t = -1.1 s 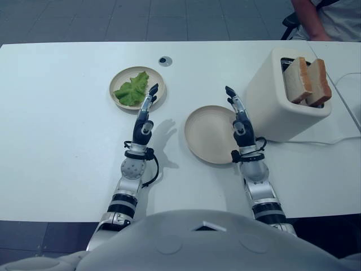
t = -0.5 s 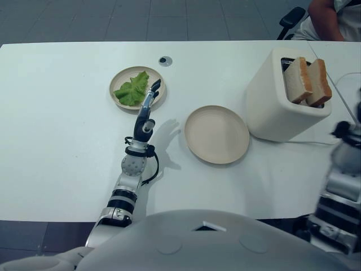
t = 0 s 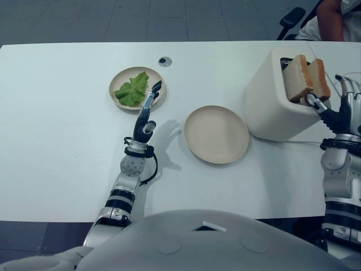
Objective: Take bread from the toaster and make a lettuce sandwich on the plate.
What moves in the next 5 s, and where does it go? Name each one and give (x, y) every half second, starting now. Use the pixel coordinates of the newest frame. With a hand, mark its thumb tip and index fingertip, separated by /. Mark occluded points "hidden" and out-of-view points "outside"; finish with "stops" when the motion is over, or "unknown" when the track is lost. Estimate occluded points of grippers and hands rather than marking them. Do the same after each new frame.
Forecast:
slice of white bread: (316, 84) (272, 80) (245, 90) (232, 109) (218, 129) (212, 137) stops
slice of white bread: (298, 79) (297, 78) (299, 78) (301, 78) (304, 78) (305, 78) (305, 78) (304, 79) (303, 79) (308, 55) (266, 77)
green lettuce leaf: (132, 90) (132, 90) (132, 90) (132, 89) (132, 89) (133, 90) (141, 94) (180, 108) (208, 132) (207, 137) (208, 138)
left robot hand: (152, 123)/(161, 81) (147, 124)/(153, 80) (144, 120)/(146, 80) (142, 112)/(138, 80) (141, 104)/(130, 80) (135, 96)/(127, 78) (136, 90)/(135, 76) (172, 100)/(174, 81) (200, 141)/(203, 118) (199, 147)/(199, 111) (195, 162)/(201, 119)
right robot hand: (307, 96)/(336, 76) (284, 87)/(300, 73) (263, 94)/(272, 77) (245, 110)/(251, 85) (227, 127)/(230, 93) (220, 134)/(221, 98) (224, 132)/(226, 95) (258, 116)/(267, 77) (323, 94)/(347, 71) (317, 63)/(333, 47) (279, 75)/(285, 66)

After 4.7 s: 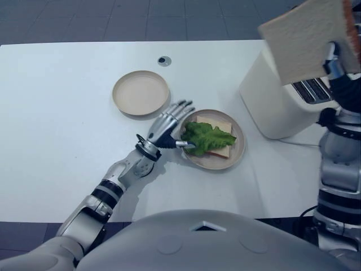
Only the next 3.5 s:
slice of white bread: (212, 137) (212, 137) (215, 131) (217, 130) (218, 130) (215, 123) (208, 108) (205, 97)
slice of white bread: (311, 39) (237, 102) (216, 116) (215, 114) (214, 112) (210, 106) (204, 93) (201, 81)
green lettuce leaf: (207, 138) (209, 138) (217, 130) (217, 128) (217, 126) (213, 120) (207, 107) (203, 95)
round beige plate: (213, 139) (214, 139) (217, 133) (218, 132) (219, 131) (216, 125) (209, 111) (205, 98)
cream toaster: (288, 93) (289, 92) (289, 92) (291, 92) (293, 93) stops
left robot hand: (195, 146)/(195, 109) (194, 172)/(206, 125) (204, 173)/(219, 137) (199, 174)/(210, 150) (194, 175)/(200, 163) (195, 165)/(197, 160) (192, 143)/(191, 126) (184, 128)/(178, 95)
right robot hand: (332, 43)/(341, 34) (244, 97)/(248, 87) (223, 111)/(227, 99) (229, 134)/(230, 126) (236, 158)/(233, 152) (228, 166)/(224, 161) (210, 146)/(209, 138) (202, 129)/(203, 117)

